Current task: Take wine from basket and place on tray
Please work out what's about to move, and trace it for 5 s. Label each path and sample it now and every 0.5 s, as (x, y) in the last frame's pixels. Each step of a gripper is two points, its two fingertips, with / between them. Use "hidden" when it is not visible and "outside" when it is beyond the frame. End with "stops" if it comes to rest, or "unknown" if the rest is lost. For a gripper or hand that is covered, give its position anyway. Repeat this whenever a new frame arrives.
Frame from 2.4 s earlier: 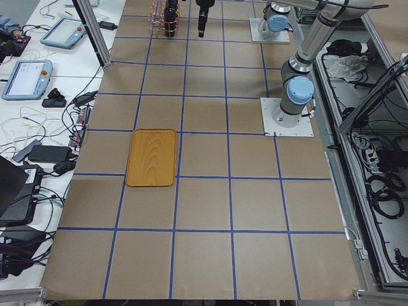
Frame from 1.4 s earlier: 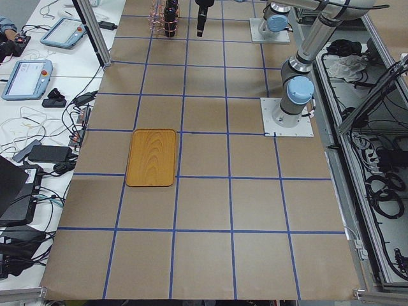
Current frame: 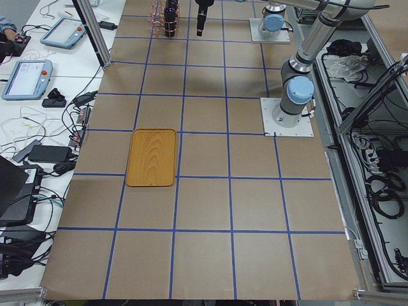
dark wine bottle: (171, 15) (171, 15) (171, 15) (171, 15) (171, 15) (171, 15) (171, 14) (171, 7) (172, 3) (177, 1) (185, 6)

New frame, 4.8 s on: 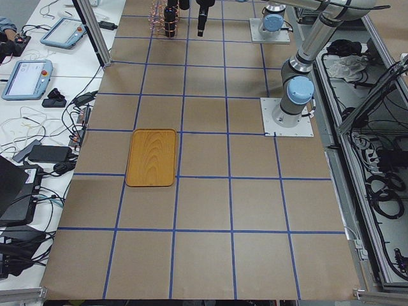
dark wine bottle: (184, 1) (187, 14) (190, 27) (192, 39) (198, 55) (203, 64) (204, 65) stops
robot's left gripper: (200, 37)/(202, 24) (200, 36)/(202, 24) (201, 41)/(202, 28) (205, 46)/(205, 33) (206, 48)/(206, 34) (206, 48)/(206, 35) (207, 48)/(207, 35) (208, 48)/(208, 34) (211, 44)/(207, 30) (208, 37)/(204, 24) (202, 45)/(199, 32)
robot's right gripper: outside outside outside (193, 20)/(193, 17) (200, 40)/(201, 37) (204, 46)/(205, 43) (204, 47)/(207, 42) (196, 32)/(201, 24) (186, 7)/outside outside outside

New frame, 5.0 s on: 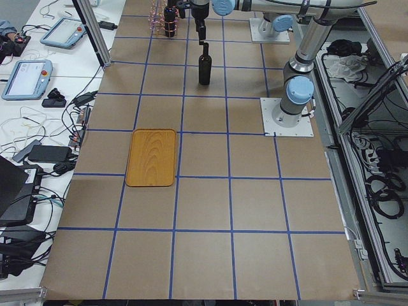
dark wine bottle: (205, 66) (205, 66) (205, 66) (204, 66) (204, 65) (200, 67) (188, 77) (174, 96) (159, 114) (150, 130) (148, 139)
robot's left gripper: (202, 44)/(199, 32) (207, 49)/(204, 37) (207, 55)/(205, 43) (208, 56)/(206, 45) (208, 54)/(207, 50) (206, 53)/(205, 48) (192, 62)/(192, 57) (176, 74)/(176, 69) (161, 101)/(162, 95) (151, 121)/(152, 115) (151, 129)/(151, 123)

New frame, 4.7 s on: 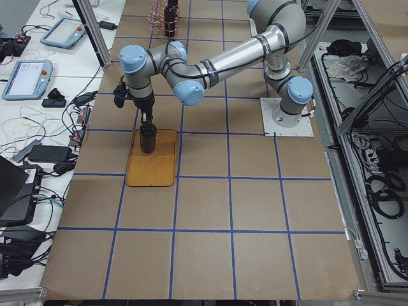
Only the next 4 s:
dark wine bottle: (148, 136) (149, 140) (149, 143) stops
robot's left gripper: (150, 126)/(151, 119) (151, 130)/(151, 124) (153, 133)/(153, 127) (154, 135)/(155, 125) (156, 124)/(158, 107) (168, 74)/(172, 60) (183, 39)/(189, 28) (190, 35)/(196, 24) (192, 36)/(196, 23)

